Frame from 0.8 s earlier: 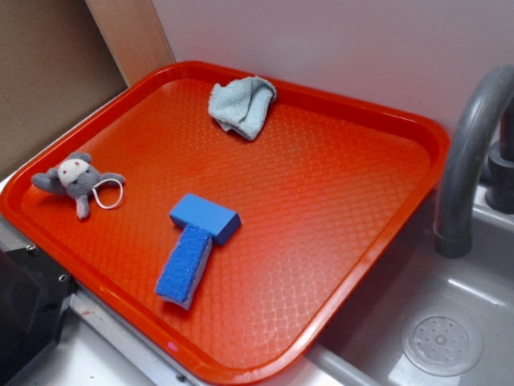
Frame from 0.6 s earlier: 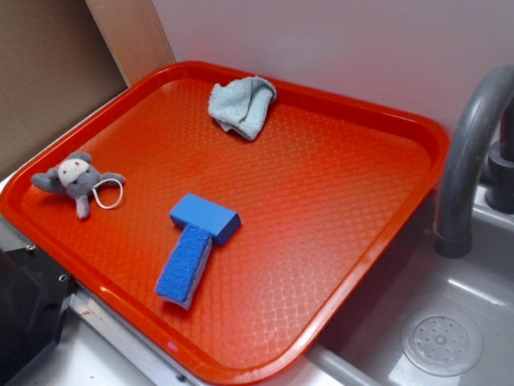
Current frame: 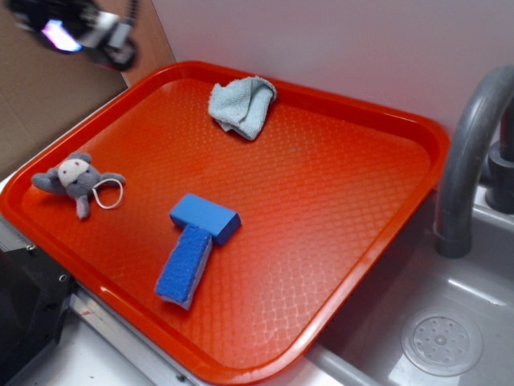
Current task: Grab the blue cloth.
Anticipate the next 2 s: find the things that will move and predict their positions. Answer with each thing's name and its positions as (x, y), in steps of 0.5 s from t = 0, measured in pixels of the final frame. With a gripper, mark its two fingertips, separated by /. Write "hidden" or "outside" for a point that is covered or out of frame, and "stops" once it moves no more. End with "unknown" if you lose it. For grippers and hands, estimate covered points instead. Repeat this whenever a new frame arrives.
light blue cloth: (243, 106) (243, 107) (243, 109) (235, 108) (204, 103)
robot's right gripper: (68, 46)/(111, 58) (187, 79)/(220, 93) (231, 101)/(265, 122) (227, 103)/(250, 120) (201, 106)/(215, 114)

